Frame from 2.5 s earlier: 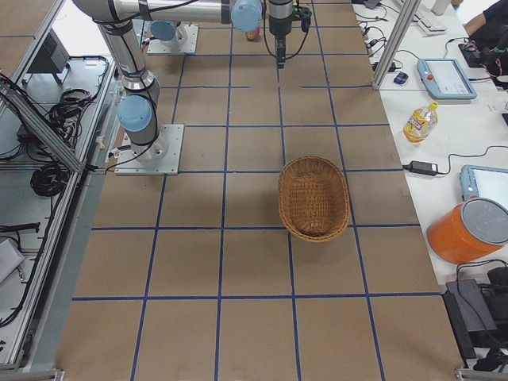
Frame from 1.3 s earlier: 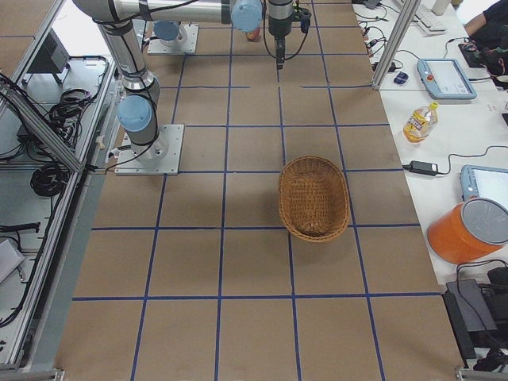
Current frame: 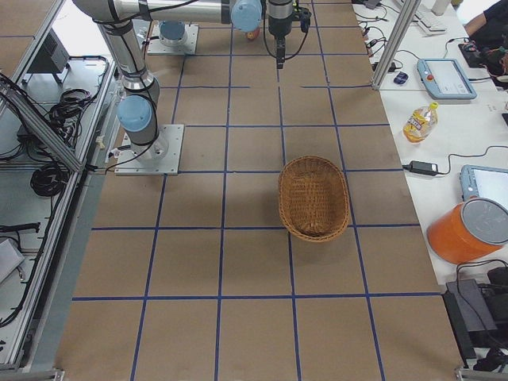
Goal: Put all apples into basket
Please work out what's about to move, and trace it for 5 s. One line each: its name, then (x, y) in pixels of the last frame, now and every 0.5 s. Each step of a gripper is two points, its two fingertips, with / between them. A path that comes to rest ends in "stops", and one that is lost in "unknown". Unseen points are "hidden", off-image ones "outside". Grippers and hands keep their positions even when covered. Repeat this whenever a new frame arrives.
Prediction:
red-yellow apple: (252, 33) (254, 32) (256, 32) (265, 46) (270, 59) (273, 70) (275, 80) (276, 81) stops
robot's left gripper: (255, 20)/(252, 30) (253, 23)/(252, 33) (258, 22)/(259, 30) (267, 41)/(269, 46) (271, 64)/(273, 69) (271, 70)/(273, 78) (282, 40)/(284, 50) outside/(280, 11) outside outside/(263, 1) outside/(261, 7)
robot's right gripper: (279, 52)/(280, 68) (279, 52)/(280, 68) (279, 52)/(280, 68) (279, 52)/(280, 68) (279, 52)/(280, 68) (279, 52)/(279, 68) (281, 57)/(282, 73) (283, 63)/(283, 77) (280, 66)/(279, 79) (279, 72)/(278, 85) (278, 76)/(278, 86)

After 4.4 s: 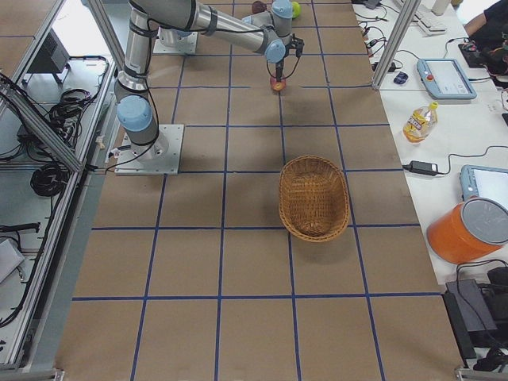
red-yellow apple: (278, 83) (279, 81) (282, 83) (296, 105) (307, 137) (313, 173) (316, 191) (316, 200) (316, 203) (312, 205) (306, 206)
dark red apple: (259, 9) (259, 9) (259, 9) (259, 9) (260, 7) (264, 8) (277, 27) (282, 47) (283, 68) (284, 80) (285, 82)
robot's left gripper: outside outside/(261, 6) (258, 2)/(260, 10) (257, 4)/(259, 12) (256, 5)/(258, 11) (260, 1)/(261, 8) (273, 20)/(274, 27) (282, 49)/(286, 56) (280, 68)/(283, 76) (281, 67)/(286, 77) (292, 20)/(296, 29)
robot's right gripper: (279, 70)/(278, 83) (278, 75)/(277, 87) (283, 73)/(283, 82) (299, 92)/(298, 103) (307, 131)/(311, 144) (313, 168)/(318, 183) (315, 188)/(320, 204) (314, 189)/(321, 209) (309, 174)/(317, 195) (304, 131)/(310, 151) (296, 98)/(298, 114)

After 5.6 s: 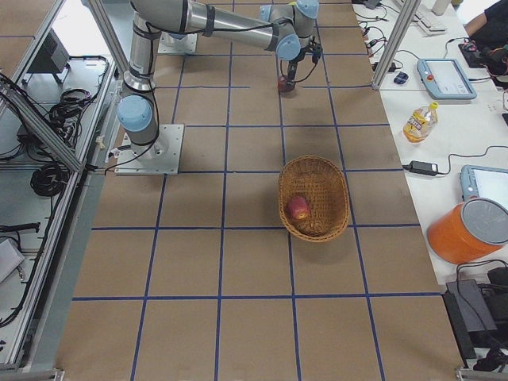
dark red apple: (286, 83) (286, 83) (286, 83) (288, 82) (292, 89) (301, 119) (304, 147) (300, 172) (305, 185) stops
green apple: hidden hidden (293, 10) (293, 10) (294, 10) (298, 14) (298, 27) (294, 54) (285, 72) hidden hidden
robot's left gripper: outside outside (291, 1)/(290, 6) (291, 4)/(290, 9) (292, 4)/(291, 8) (297, 4)/(296, 9) (296, 22)/(298, 27) (288, 50)/(292, 57) (278, 69)/(282, 78) (284, 58)/(288, 69) (288, 21)/(289, 32)
robot's right gripper: (289, 70)/(287, 84) (288, 68)/(285, 81) (285, 76)/(282, 89) (284, 80)/(281, 92) (291, 78)/(289, 89) (300, 107)/(301, 121) (297, 152)/(302, 168) (293, 160)/(299, 180) (293, 159)/(298, 179) (291, 141)/(298, 160) (289, 105)/(291, 121)

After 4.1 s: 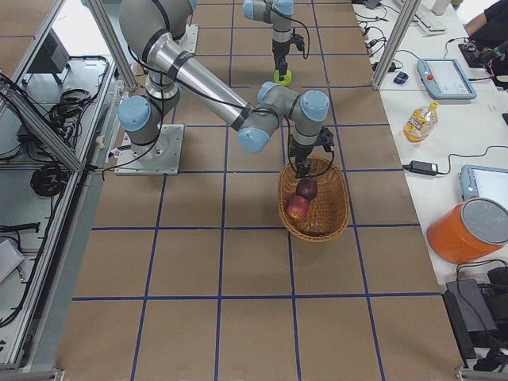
green apple: (283, 77) hidden hidden (281, 79) (281, 79) (280, 79) (283, 82) (291, 89) (296, 102) (298, 128) (299, 154)
robot's left gripper: (278, 71)/(281, 79) (287, 51)/(290, 62) (287, 10)/(288, 20) outside outside outside outside outside outside outside outside
robot's right gripper: (292, 157)/(298, 177) (291, 132)/(296, 150) (289, 96)/(289, 112) (286, 71)/(283, 86) (284, 65)/(280, 79) (283, 70)/(280, 83) (282, 72)/(279, 85) (285, 76)/(284, 86) (297, 100)/(299, 111) (298, 144)/(304, 159) (297, 158)/(303, 173)

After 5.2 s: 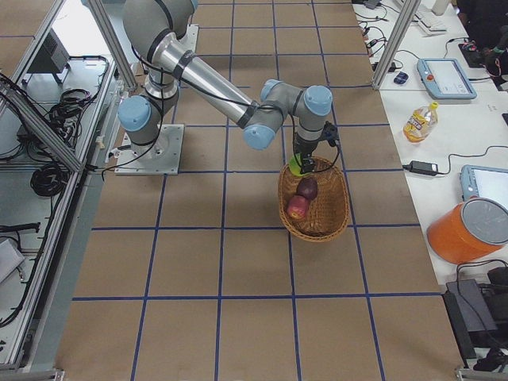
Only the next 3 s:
robot's right gripper: (298, 158)/(303, 173) (298, 153)/(305, 172) (293, 117)/(299, 136) (280, 65)/(280, 81) (271, 51)/(269, 67) (273, 47)/(271, 64) (274, 48)/(272, 65)

